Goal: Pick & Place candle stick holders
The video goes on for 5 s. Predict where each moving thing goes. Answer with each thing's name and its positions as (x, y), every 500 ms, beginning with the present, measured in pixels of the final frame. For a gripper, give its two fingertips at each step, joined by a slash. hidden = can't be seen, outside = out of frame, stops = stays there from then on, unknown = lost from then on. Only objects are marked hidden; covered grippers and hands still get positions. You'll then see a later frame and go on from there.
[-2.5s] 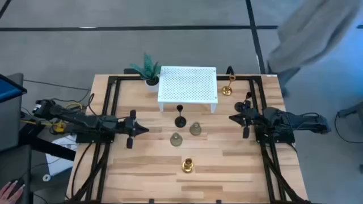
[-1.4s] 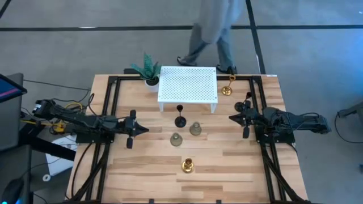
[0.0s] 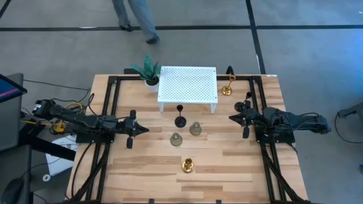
robot's left gripper: (150, 131)/(150, 131) (150, 131)/(150, 131) (150, 130)/(150, 130) (150, 129)/(150, 129) (150, 126)/(150, 126) (149, 121)/(149, 121) (148, 116)/(148, 116) stops
robot's right gripper: (229, 117)/(229, 117) (229, 117)/(229, 117) (229, 117)/(229, 117) (229, 117)/(229, 117) (229, 116)/(229, 116) (231, 111)/(231, 111) (246, 98)/(246, 98) (243, 96)/(243, 96) (252, 98)/(252, 98) (254, 105)/(254, 105) (255, 112)/(255, 112)

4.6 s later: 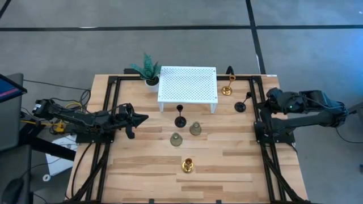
robot's right gripper: (254, 105)/(254, 105) (252, 111)/(252, 111) (245, 107)/(245, 107) (255, 84)/(255, 84) (247, 80)/(247, 80) (238, 76)/(238, 76) (240, 61)/(240, 61) (258, 67)/(258, 67) (267, 87)/(267, 87) (255, 101)/(255, 101) (255, 109)/(255, 109)

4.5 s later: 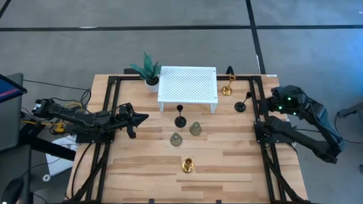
black candlestick holder: (243, 103) (243, 103) (243, 103) (243, 103) (243, 103) (243, 103) (243, 103) (242, 103) (240, 104) (238, 101) (233, 92)
robot's right gripper: (255, 101)/(255, 101) (255, 109)/(255, 109) (248, 108)/(248, 108) (248, 105)/(248, 105) (245, 105)/(245, 105) (242, 108)/(247, 107) (239, 99)/(247, 98) (240, 97)/(246, 96) (242, 96)/(243, 96) (240, 93)/(240, 93) (237, 83)/(238, 83)

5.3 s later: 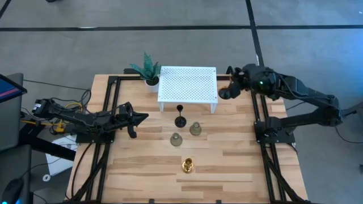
black candlestick holder: (229, 84) (208, 71) (190, 63) (176, 59) (178, 61) (181, 64) (181, 67) (182, 69) (181, 72) (178, 73) (178, 73)
robot's left gripper: (149, 115)/(149, 115) (149, 115)/(149, 115) (149, 115)/(149, 115) (149, 114)/(149, 114) (148, 106)/(148, 106) (160, 85)/(160, 85) (174, 74)/(174, 74) (178, 73)/(178, 74) (178, 69)/(180, 73) (179, 68)/(181, 73) (180, 71)/(181, 72)
robot's right gripper: (230, 76)/(231, 76) (208, 65)/(208, 64) (186, 55)/(187, 55) (174, 52)/(174, 51) (178, 56)/(178, 55) (179, 61)/(179, 61) (180, 64)/(180, 63) (179, 64)/(179, 63) (178, 66)/(178, 66) (174, 67)/(174, 67) (175, 67)/(175, 66)

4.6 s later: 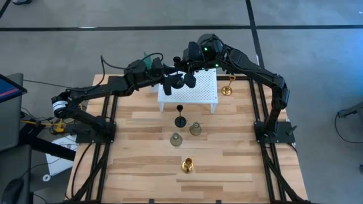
black candlestick holder: (178, 73) (178, 73) (178, 73) (178, 73) (179, 70) (176, 64) (174, 61) (174, 62) (173, 63) stops
robot's left gripper: (179, 68)/(181, 73) (180, 71)/(180, 72) (180, 72)/(180, 72) (180, 71)/(180, 71) (179, 66)/(179, 67) (180, 65)/(180, 65) (177, 60)/(177, 60) (175, 62)/(176, 62) stops
robot's right gripper: (174, 67)/(174, 67) (175, 67)/(175, 66) (176, 67)/(176, 65) (185, 61)/(187, 55) (211, 55)/(211, 54) (228, 70)/(228, 70) (236, 80)/(236, 80) (241, 79)/(241, 79) stops

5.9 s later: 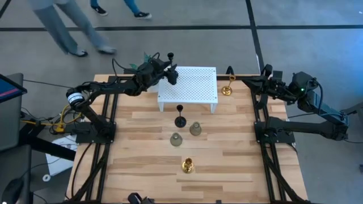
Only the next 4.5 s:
robot's left gripper: (173, 61)/(177, 64) (172, 60)/(178, 65) (167, 56)/(173, 61) (169, 69)/(173, 76) (167, 81)/(168, 87) (166, 83)/(166, 85) stops
robot's right gripper: (241, 79)/(241, 79) (241, 79)/(241, 79) (241, 79)/(241, 79) (241, 79)/(241, 79) (241, 80)/(241, 80) (241, 80)/(241, 80) (238, 90)/(238, 90) (224, 93)/(224, 93) (228, 83)/(228, 83) (233, 90)/(233, 90)

